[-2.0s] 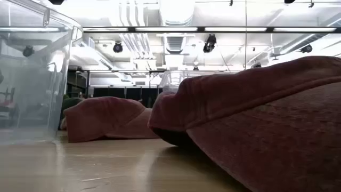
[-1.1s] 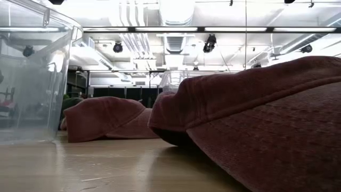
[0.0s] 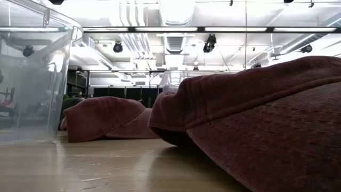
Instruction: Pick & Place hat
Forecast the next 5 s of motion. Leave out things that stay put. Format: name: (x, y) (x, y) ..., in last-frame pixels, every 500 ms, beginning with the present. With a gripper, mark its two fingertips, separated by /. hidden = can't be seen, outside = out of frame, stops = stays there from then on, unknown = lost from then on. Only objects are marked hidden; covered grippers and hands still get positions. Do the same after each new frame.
left gripper: (55, 4)/(59, 4) (58, 17)/(70, 16) (36, 19)/(51, 19) outside outside outside outside outside outside outside outside
right gripper: (287, 3)/(290, 3) (272, 18)/(277, 18) (269, 36)/(290, 42) (268, 48)/(286, 54) (266, 60)/(281, 66) (265, 72)/(277, 77) (262, 84)/(274, 89) (259, 96)/(271, 102) (258, 107)/(271, 112) (262, 96)/(274, 101) (256, 101)/(267, 107)

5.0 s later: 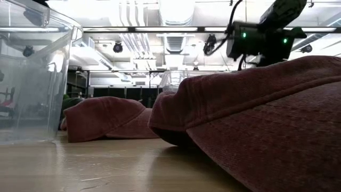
right gripper: (256, 101)/(267, 107) (249, 93)/(261, 99) (249, 96)/(260, 101) (248, 98)/(260, 103) (248, 100)/(259, 106) (249, 102)/(260, 108) (250, 108)/(261, 113) (250, 113)/(261, 117) (256, 111)/(261, 114) (257, 115)/(260, 116) (258, 102)/(261, 104)

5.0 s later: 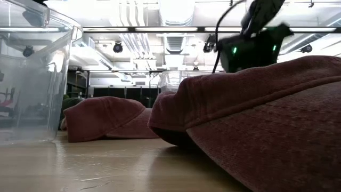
pink baseball cap: hidden (252, 86) (219, 50) (205, 44) (195, 46) (186, 48) (195, 67) (192, 68) (193, 78) stops
right gripper: (258, 102)/(261, 104) (261, 57)/(264, 58) (229, 18)/(232, 19) (214, 11)/(217, 12) (203, 12)/(207, 13) (193, 14)/(196, 15) (199, 36)/(202, 37) (197, 36)/(200, 37) (196, 49)/(199, 50) stops

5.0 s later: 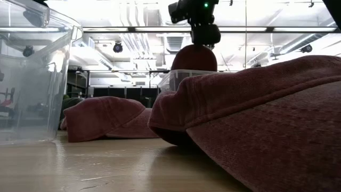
pink baseball cap: (269, 122) (269, 122) (269, 122) (269, 122) (269, 122) (269, 122) (269, 122) (269, 122) (269, 122) (263, 123) (261, 124)
right gripper: (195, 51)/(200, 52) (197, 40)/(200, 43) (201, 29)/(204, 32) (206, 20)/(208, 23) outside outside outside outside outside outside outside

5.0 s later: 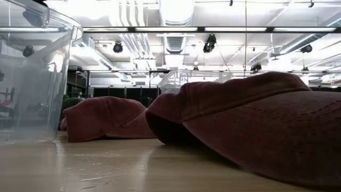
pink baseball cap: (261, 124) (261, 124) (255, 118) (253, 120) (251, 121) (250, 122) (254, 122) (251, 116) (237, 116) (230, 117) (221, 116)
pink baseball cap: (115, 119) (115, 119) (115, 119) (115, 119) (115, 119) (115, 119) (115, 119) (115, 119) (116, 119) (119, 119) (125, 119)
right gripper: outside outside outside outside outside (323, 100)/(340, 128) (336, 94)/(340, 128) (328, 107)/(340, 133) (289, 89)/(323, 118) (274, 85)/(305, 117) (258, 92)/(275, 118)

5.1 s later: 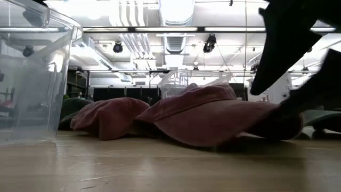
pink baseball cap: (218, 115) (217, 101) (194, 61) (164, 8) (184, 0) (184, 8) (190, 37) (194, 50) (195, 61) (195, 70) (194, 71)
right gripper: (254, 94)/(267, 117) (253, 81)/(257, 85) outside outside outside outside outside (197, 15)/(201, 17) (196, 29)/(201, 30) (194, 41)/(202, 37) (193, 44)/(202, 35)

